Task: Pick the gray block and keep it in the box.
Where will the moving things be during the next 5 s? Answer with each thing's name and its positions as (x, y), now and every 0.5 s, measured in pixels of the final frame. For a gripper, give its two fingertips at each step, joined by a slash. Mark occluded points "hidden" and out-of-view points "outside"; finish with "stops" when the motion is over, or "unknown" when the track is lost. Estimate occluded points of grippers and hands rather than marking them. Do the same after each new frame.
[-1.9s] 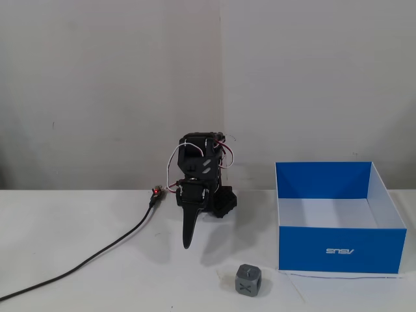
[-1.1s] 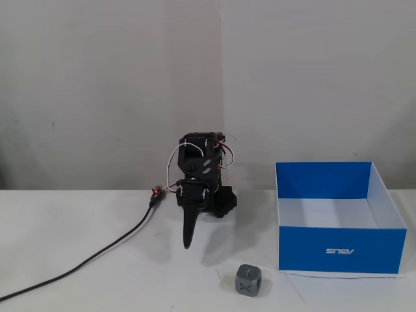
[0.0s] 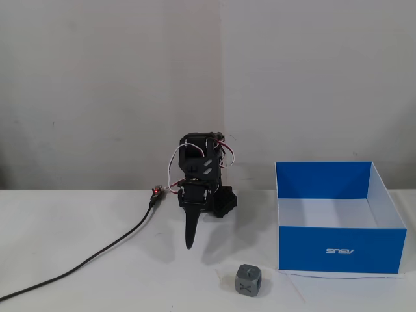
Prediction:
gripper: (191, 248)/(191, 248) (191, 241)/(191, 241) (195, 224)/(195, 224) (198, 218)/(198, 218) (215, 218)/(215, 218) (232, 233)/(232, 233) (245, 252)/(245, 253) (258, 259)/(258, 259) (256, 265)/(251, 272) (252, 271)/(244, 283) (255, 268)/(248, 281)

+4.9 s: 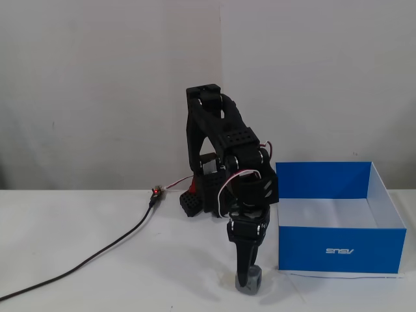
gray block: (248, 279) (247, 281) (247, 280) (248, 275) (251, 254) (291, 193) (318, 171) (331, 182) (336, 187) stops
gripper: (255, 270)/(247, 283) (253, 266)/(245, 280) (252, 273)/(245, 286) (253, 274)/(248, 282) (253, 253)/(249, 260) (284, 195)/(285, 197) (313, 165)/(321, 165) (322, 188)/(332, 189) (325, 191)/(335, 193) (320, 186)/(329, 188) (326, 186)/(337, 187)

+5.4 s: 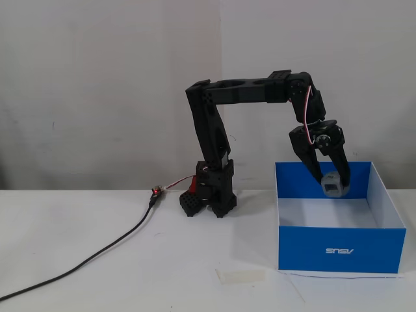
gray block: (335, 185) (338, 220) (338, 216) stops
gripper: (326, 186)/(337, 187) (325, 187)/(337, 188) (326, 188)/(333, 189) (318, 190)/(318, 190) (291, 195)/(291, 195) (222, 205)/(222, 204) (186, 209)/(186, 209) (198, 242)/(198, 242) (198, 244)/(198, 244) (197, 248)/(197, 248) (199, 248)/(199, 248)

